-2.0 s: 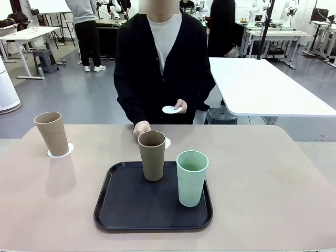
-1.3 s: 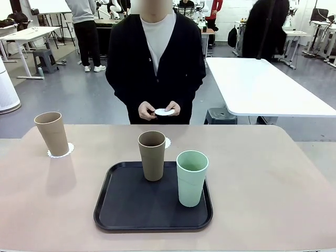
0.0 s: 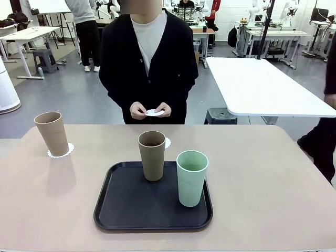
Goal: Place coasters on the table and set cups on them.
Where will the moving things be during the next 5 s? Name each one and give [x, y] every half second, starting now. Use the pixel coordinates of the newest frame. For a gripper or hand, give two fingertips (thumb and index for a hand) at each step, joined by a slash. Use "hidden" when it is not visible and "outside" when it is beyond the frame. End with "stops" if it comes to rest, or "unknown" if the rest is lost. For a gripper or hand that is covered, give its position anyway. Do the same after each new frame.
white paper coaster: [154, 112] [164, 112] [166, 112] [167, 112] [167, 112] [167, 111] [168, 109] [170, 108] [171, 107] [166, 109] [166, 110]
hand on the left: [147, 112]/[146, 115] [156, 112]/[156, 115] [158, 112]/[157, 115] [159, 112]/[159, 115] [159, 111]/[159, 115] [160, 110]/[159, 114] [161, 109]/[160, 112] [163, 107]/[162, 111] [164, 106]/[162, 110] [160, 108]/[158, 111] [159, 109]/[158, 112]
hand on the right: [155, 111]/[158, 115] [165, 110]/[167, 115] [167, 110]/[170, 115] [169, 110]/[171, 115] [169, 110]/[171, 115] [169, 110]/[171, 114] [171, 108]/[172, 112] [174, 107]/[175, 112] [174, 107]/[176, 111] [170, 108]/[171, 112] [169, 109]/[171, 113]
robot's left gripper: outside outside [64, 121]/[59, 107] [84, 151]/[81, 135] [83, 147]/[80, 131] [99, 134]/[99, 119] [112, 139]/[122, 124] [111, 141]/[116, 125] [114, 143]/[118, 127] [116, 146]/[120, 130] [119, 153]/[123, 136]

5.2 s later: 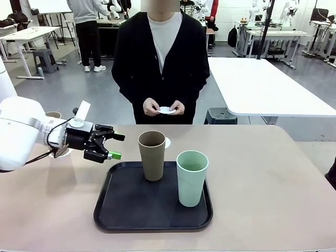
brown cup: [152, 155] [152, 155] [152, 155] [153, 155] [154, 156] [154, 156] [155, 156] [156, 156] [153, 144] [145, 117] [138, 93]
robot's left gripper: [121, 156]/[125, 138] [132, 162]/[135, 144] [139, 164]/[142, 146] [144, 165]/[147, 148] [147, 169]/[150, 152] [149, 171]/[153, 154] [156, 173]/[161, 156] [164, 167]/[165, 162] [159, 164]/[164, 150] [150, 113]/[153, 101] [147, 110]/[150, 97]

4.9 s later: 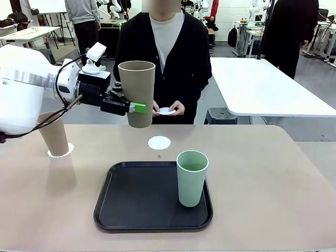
brown cup: [138, 93] [139, 91] [149, 95] [155, 102] [155, 110] [158, 114] [160, 118] [161, 122] [161, 123] stops
robot's left gripper: [146, 110]/[150, 97] [147, 109]/[150, 97] [156, 107]/[159, 97] [162, 118]/[165, 107] [161, 124]/[165, 113] [162, 126]/[165, 115] [166, 129]/[169, 119] [166, 133]/[169, 123] [165, 136]/[168, 126] stops

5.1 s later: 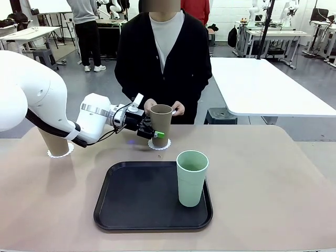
robot's left gripper: [165, 136]/[168, 127] [165, 137]/[168, 128] [164, 137]/[167, 128] [162, 138]/[166, 128] [161, 139]/[165, 129] [158, 142]/[163, 131] [151, 138]/[156, 127] [140, 135]/[145, 123] [112, 132]/[121, 115] [77, 126]/[90, 108] [83, 116]/[90, 99]

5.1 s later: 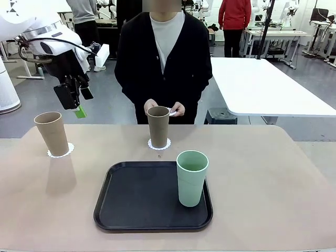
white paper coaster: [167, 112] [167, 112] [167, 112] [166, 112] [166, 112] [166, 112] [167, 111] [170, 108] [195, 117] [240, 141] [247, 150]
hand on the right: [171, 111]/[172, 115] [171, 111]/[172, 116] [170, 112]/[172, 116] [170, 112]/[172, 116] [170, 111]/[171, 116] [170, 111]/[171, 116] [171, 111]/[173, 115] [174, 109]/[176, 112] [198, 117]/[202, 119] [237, 133]/[247, 132] [232, 129]/[240, 128]
robot's left gripper: [83, 116]/[90, 99] [82, 117]/[90, 100] [81, 117]/[90, 100] [56, 124]/[47, 110] [34, 136]/[14, 125] [17, 128]/[8, 130] outside outside outside stops

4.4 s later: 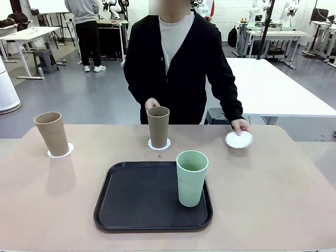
white paper coaster: [239, 139] [246, 148] [251, 155] stops
hand on the left: [160, 108]/[156, 111] [158, 108]/[155, 112] [156, 108]/[154, 113] [152, 111]/[150, 115] [149, 113]/[148, 118] [148, 114]/[148, 119] [143, 124]/[140, 129] outside outside outside outside
hand on the right: [238, 134]/[248, 133] [233, 130]/[241, 129] [216, 123]/[221, 123] [159, 109]/[162, 115] [153, 110]/[154, 115] [152, 111]/[154, 116] outside outside outside outside outside
robot's right gripper: outside outside outside [307, 116]/[293, 113] [272, 139]/[264, 153] [275, 134]/[268, 147] [243, 110]/[244, 131] [239, 122]/[246, 142] [234, 145]/[241, 164] [234, 144]/[242, 163] [226, 151]/[233, 170]

